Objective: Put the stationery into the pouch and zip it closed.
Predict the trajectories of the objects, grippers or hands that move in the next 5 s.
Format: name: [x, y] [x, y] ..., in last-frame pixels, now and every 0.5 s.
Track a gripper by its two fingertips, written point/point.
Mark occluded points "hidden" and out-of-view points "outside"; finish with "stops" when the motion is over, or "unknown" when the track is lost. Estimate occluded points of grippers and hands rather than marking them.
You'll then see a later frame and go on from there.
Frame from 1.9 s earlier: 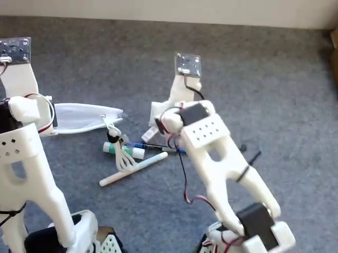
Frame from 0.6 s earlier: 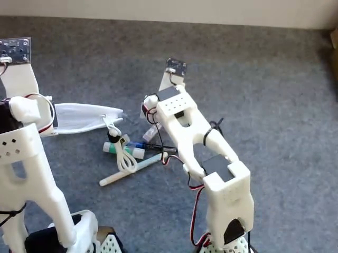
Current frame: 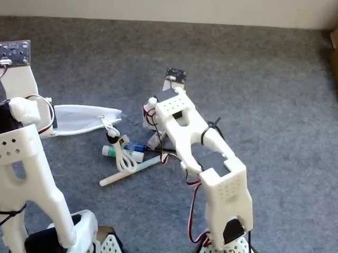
white mesh zipper pouch: [82, 120] [82, 120] [82, 120] [87, 119] [91, 117] [94, 116] [97, 114] [99, 114] [100, 114] [101, 118] [100, 122]
small white eraser: [156, 139] [158, 143] [157, 140] [161, 136] [153, 127] [141, 116] [130, 106] [119, 101] [109, 98] [106, 112] [103, 124]
left gripper: [49, 127]/[49, 122] [49, 127]/[49, 122] [49, 127]/[49, 122] [54, 126]/[54, 120] [58, 124]/[58, 119] [61, 123]/[61, 117] [64, 121]/[64, 116] [66, 121]/[66, 116] stops
right gripper: [155, 132]/[166, 139] [157, 136]/[166, 142] [155, 133]/[164, 139] [157, 130]/[167, 134] [148, 122]/[160, 123] [135, 113]/[150, 110] [122, 105]/[139, 98] [110, 100]/[126, 93] [100, 98]/[114, 90] [97, 112]/[110, 101] [100, 125]/[113, 110]

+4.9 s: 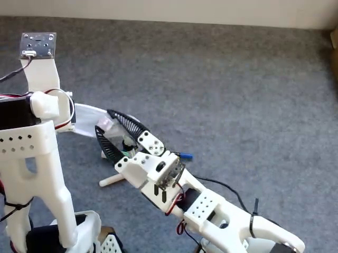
white mesh zipper pouch: [101, 122] [94, 121] [86, 119] [82, 121] [79, 125] [77, 128] [75, 131] [73, 134] stops
small white eraser: [105, 125] [95, 121] [86, 118] [80, 120] [78, 125] [75, 131] [74, 134] stops
pastel highlighter pen: [134, 171] [134, 171] [134, 171] [134, 171] [134, 171] [134, 171] [134, 171] [134, 172] [137, 180] [144, 196] [146, 173]
left gripper: [69, 122]/[69, 116] [61, 124]/[61, 118] [52, 126]/[52, 120] [48, 129]/[47, 124] [45, 134]/[45, 128] [43, 138]/[42, 133] [42, 141]/[41, 136] [41, 143]/[40, 138] stops
right gripper: [96, 126]/[108, 110] [118, 122]/[131, 108] [139, 118]/[154, 105] [149, 122]/[165, 113] [152, 133]/[168, 127] [154, 143]/[170, 142] [154, 153]/[170, 154] [153, 158]/[170, 162] [154, 160]/[168, 165] [156, 163]/[165, 166] [150, 143]/[163, 144]

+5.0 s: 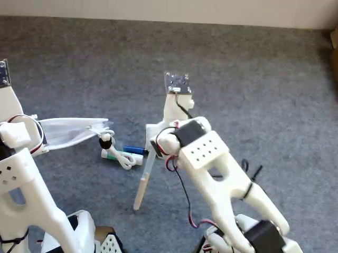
white mesh zipper pouch: [72, 133] [72, 132] [72, 132] [72, 132] [72, 132] [72, 132] [73, 132] [76, 131] [80, 130] stops
small white eraser: [72, 134] [72, 134] [72, 134] [72, 134] [72, 134] [72, 134] [73, 134] [76, 133] [79, 132] stops
pastel highlighter pen: [146, 173] [146, 173] [145, 174] [145, 174] [146, 175] [146, 172] [145, 168] [145, 160] [144, 151] [143, 142] [141, 129]
left gripper: [41, 143]/[40, 138] [40, 143]/[39, 138] [40, 142]/[39, 137] [40, 142]/[39, 137] [40, 142]/[39, 137] [40, 142]/[39, 137] [41, 142]/[40, 137] [45, 141]/[44, 136] [48, 140]/[47, 135] stops
right gripper: [150, 143]/[163, 144] [147, 148]/[161, 147] [144, 152]/[160, 150] [142, 158]/[158, 155] [142, 161]/[153, 160] [142, 156]/[151, 155] [141, 149]/[150, 147] [141, 141]/[150, 138] [143, 134]/[153, 131] [147, 128]/[157, 125] [148, 117]/[159, 114]

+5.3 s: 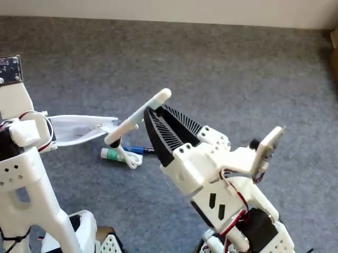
white mesh zipper pouch: [81, 130] [86, 129] [92, 128] [98, 128] [98, 128] [99, 129] [99, 130] [99, 130] [91, 131] [78, 132] [73, 133]
small white eraser: [80, 132] [85, 131] [90, 130] [95, 129] hidden hidden hidden hidden hidden hidden hidden
pastel highlighter pen: [138, 116] [134, 114] [130, 111] [126, 108] [111, 118] [96, 129] [93, 132] [98, 129] [92, 130] [80, 131] [75, 132]
left gripper: [49, 140]/[48, 134] [55, 138]/[54, 133] [61, 137]/[60, 132] [67, 136]/[66, 131] [67, 136]/[66, 131] [67, 136]/[66, 131] [67, 136]/[66, 131] [67, 136]/[66, 131] [58, 138]/[57, 132] [46, 141]/[45, 135] [41, 142]/[40, 137]
right gripper: [147, 108]/[160, 104] [143, 105]/[155, 102] [138, 103]/[150, 99] [134, 101]/[145, 97] [120, 118]/[129, 114] [107, 134]/[114, 130] [99, 146]/[103, 142] [113, 151]/[117, 146] [145, 136]/[148, 132] [161, 126]/[163, 123] [165, 129]/[168, 126]

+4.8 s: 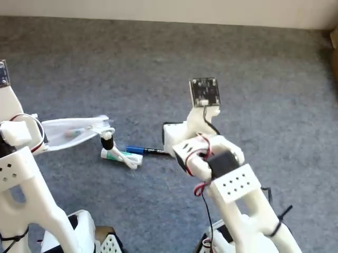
blue and black marker: [158, 153] [158, 153] [158, 153] [158, 153] [158, 153] [158, 153] [158, 153] [158, 153] [158, 151] [160, 152] [166, 153]
green and white glue stick: [121, 157] [121, 157] [121, 157] [121, 157] [121, 157] [121, 157] [121, 157] [121, 157] [121, 160] [114, 200] [110, 225]
right gripper: [163, 127]/[165, 123] [168, 131]/[172, 130] [168, 134]/[174, 136] [168, 131]/[176, 136] [167, 128]/[179, 135] [167, 125]/[181, 135] [165, 137]/[179, 148] [168, 146]/[180, 156] [171, 147]/[179, 153] [174, 143]/[179, 148] [176, 138]/[182, 143]

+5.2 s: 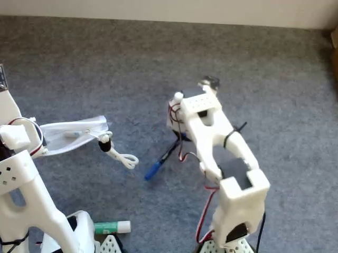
white mesh zipper pouch: [72, 135] [72, 135] [72, 135] [72, 135] [73, 135] [74, 135] [74, 142] [75, 141] [77, 139] [79, 136] [79, 136]
blue and black marker: [168, 153] [168, 147] [171, 145] [152, 129] [131, 115] [103, 109] [92, 125] [88, 133] [86, 137] [83, 140] [65, 118]
left gripper: [40, 145]/[39, 140] [40, 145]/[39, 140] [40, 145]/[39, 140] [41, 145]/[40, 140] [42, 145]/[40, 140] [43, 145]/[42, 140] [44, 145]/[43, 139] [45, 144]/[44, 139] [46, 144]/[45, 139] stops
right gripper: [177, 137]/[183, 141] [177, 123]/[184, 127] [179, 112]/[186, 114] [158, 99]/[167, 99] [135, 88]/[146, 87] [107, 85]/[119, 82] [92, 106]/[105, 100] [87, 120]/[100, 112] [82, 132]/[96, 122] [77, 143]/[92, 131] [58, 115]/[70, 105]

